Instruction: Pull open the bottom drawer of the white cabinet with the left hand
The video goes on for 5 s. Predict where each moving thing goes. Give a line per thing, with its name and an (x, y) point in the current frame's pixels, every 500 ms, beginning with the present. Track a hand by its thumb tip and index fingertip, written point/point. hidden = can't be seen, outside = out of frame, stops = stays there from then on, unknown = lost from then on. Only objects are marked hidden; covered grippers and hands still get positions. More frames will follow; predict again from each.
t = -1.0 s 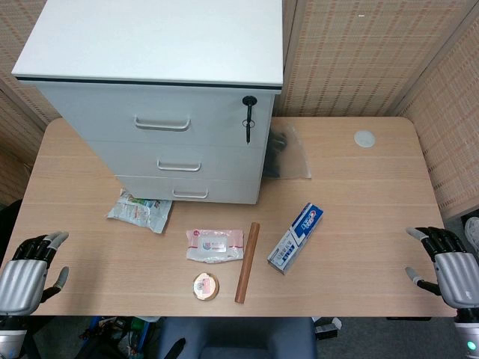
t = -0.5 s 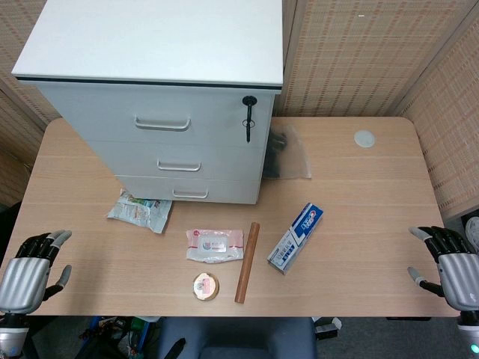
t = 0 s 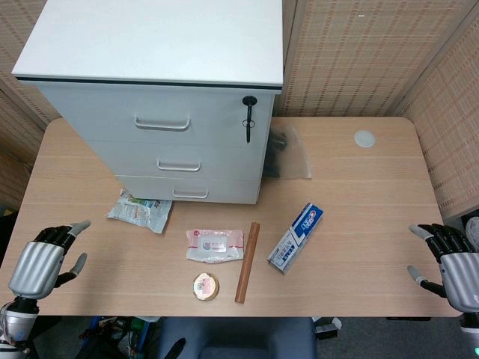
white cabinet drawer with handle: (189, 190) (189, 190) (189, 190) (189, 190) (189, 190) (189, 191) (189, 194) (188, 199) (186, 205) (185, 210) (185, 211)
left robot hand: (85, 254)/(89, 222) (135, 233)/(150, 213) (159, 220)/(177, 201) (170, 215)/(188, 196) (173, 210)/(189, 194) (173, 210)/(188, 195) (172, 218)/(187, 202) (170, 228)/(187, 212) (172, 241)/(188, 227) (170, 253)/(188, 239) (169, 257)/(189, 242)
right robot hand: (409, 267)/(409, 227) (412, 268)/(413, 227) (411, 267)/(412, 227) (412, 267)/(413, 227) (416, 268)/(417, 228) (419, 267)/(420, 228) (420, 268)/(422, 228) stops

